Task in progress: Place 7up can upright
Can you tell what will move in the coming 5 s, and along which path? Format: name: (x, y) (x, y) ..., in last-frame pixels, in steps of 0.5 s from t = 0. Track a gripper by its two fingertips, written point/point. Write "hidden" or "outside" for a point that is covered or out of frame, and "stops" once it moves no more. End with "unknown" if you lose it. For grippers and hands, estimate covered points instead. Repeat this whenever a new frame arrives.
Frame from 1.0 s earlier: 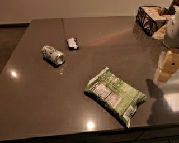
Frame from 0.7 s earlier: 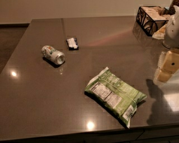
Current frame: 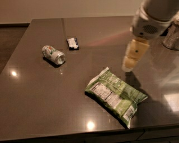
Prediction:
silver 7up can: (53, 55) (53, 55) (53, 55) (53, 55) (53, 55) (53, 55) (53, 55) (54, 55) (53, 54) (51, 49) (48, 44)
robot gripper: (126, 70)/(147, 42) (98, 60)/(119, 36) (75, 54)/(97, 32) (56, 56)/(80, 34) (40, 60)/(65, 39) (36, 61)/(60, 42) (37, 63)/(56, 45) (44, 58)/(54, 49) (43, 56)/(52, 47) (41, 50)/(48, 41) (40, 44)/(44, 35)

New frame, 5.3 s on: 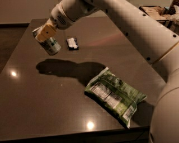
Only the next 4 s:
silver 7up can: (47, 40) (51, 39) (53, 38) (55, 38) (56, 42) (56, 45) (57, 47) (58, 48) (59, 47)
robot gripper: (38, 40)/(41, 31) (42, 37)/(45, 29) (46, 35)/(49, 27) (49, 36)/(53, 27) (50, 40)/(54, 31) (50, 44)/(54, 35) (51, 47)/(55, 37) (52, 48)/(56, 38) (53, 47)/(57, 37)

